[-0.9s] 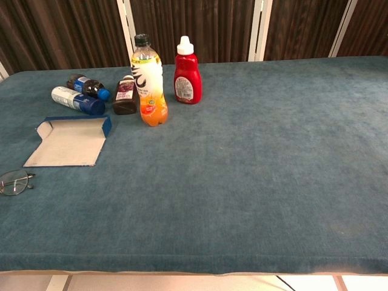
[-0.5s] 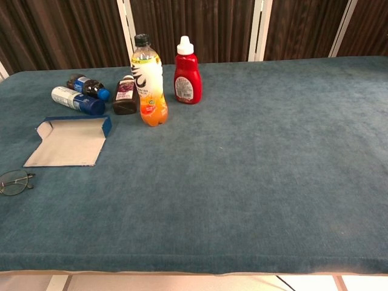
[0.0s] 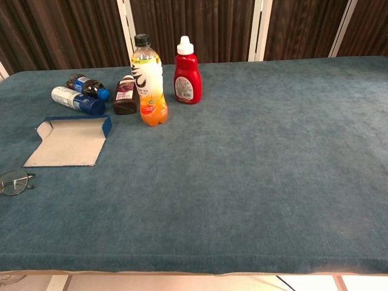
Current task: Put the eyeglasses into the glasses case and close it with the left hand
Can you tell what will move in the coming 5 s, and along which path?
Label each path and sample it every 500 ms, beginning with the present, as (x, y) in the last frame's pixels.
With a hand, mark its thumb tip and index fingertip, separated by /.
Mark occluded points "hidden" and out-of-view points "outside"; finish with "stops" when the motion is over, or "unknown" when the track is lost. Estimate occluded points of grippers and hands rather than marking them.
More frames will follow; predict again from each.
wire-frame eyeglasses: (2, 184) (2, 185) (1, 193) (0, 190) (14, 149) (68, 122) (68, 126) (69, 129) (72, 130) stops
left robot hand: outside outside (0, 197)/(0, 192) outside (14, 147)/(16, 143) (67, 120)/(69, 116) (66, 124)/(67, 121) (64, 126)/(65, 122) (60, 118)/(63, 108) (60, 120)/(63, 106) (54, 151)/(57, 136)

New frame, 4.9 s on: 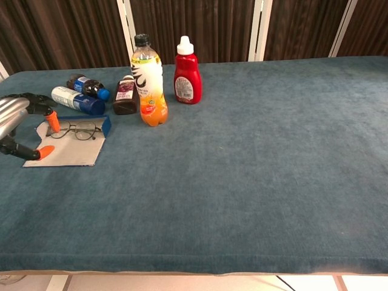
wire-frame eyeglasses: (73, 130) (73, 130) (73, 130) (73, 130) (73, 128) (74, 124) (74, 124) (64, 136) (56, 147) (56, 149) hidden
blue glasses case: (69, 140) (69, 140) (69, 140) (69, 139) (69, 138) (69, 130) (69, 127) (58, 136) (49, 144) (49, 149) (48, 147)
left robot hand: (53, 147)/(57, 132) (55, 168)/(57, 154) (60, 168)/(62, 156) (62, 167)/(63, 155) (62, 166)/(62, 154) (57, 152)/(58, 143) (59, 142)/(60, 138) (42, 139)/(43, 135) (30, 137)/(32, 133) (41, 140)/(43, 134) (45, 137)/(49, 131)

